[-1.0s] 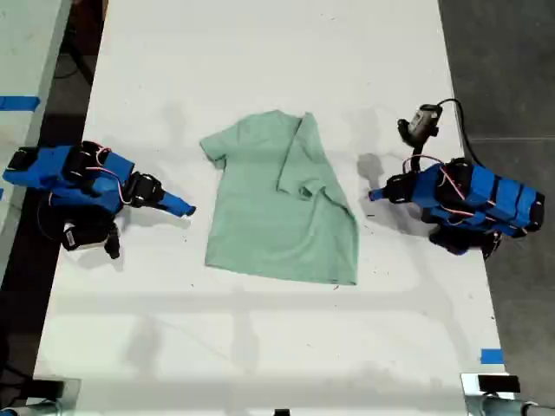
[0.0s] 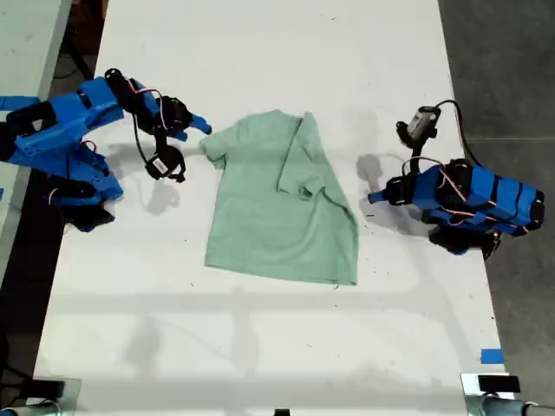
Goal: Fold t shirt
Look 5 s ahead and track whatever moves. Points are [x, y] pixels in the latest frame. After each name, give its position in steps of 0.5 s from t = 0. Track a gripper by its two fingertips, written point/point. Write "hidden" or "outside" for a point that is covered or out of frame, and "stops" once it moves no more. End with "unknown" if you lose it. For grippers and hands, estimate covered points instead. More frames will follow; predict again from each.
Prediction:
robot's left gripper: [192, 135]/[206, 131] [205, 138]/[220, 137] [211, 150]/[225, 149] [206, 150]/[206, 150] [245, 137]/[245, 137] [265, 172]/[269, 175] [258, 152]/[274, 156] [195, 144]/[197, 142] [188, 163]/[189, 162] stops

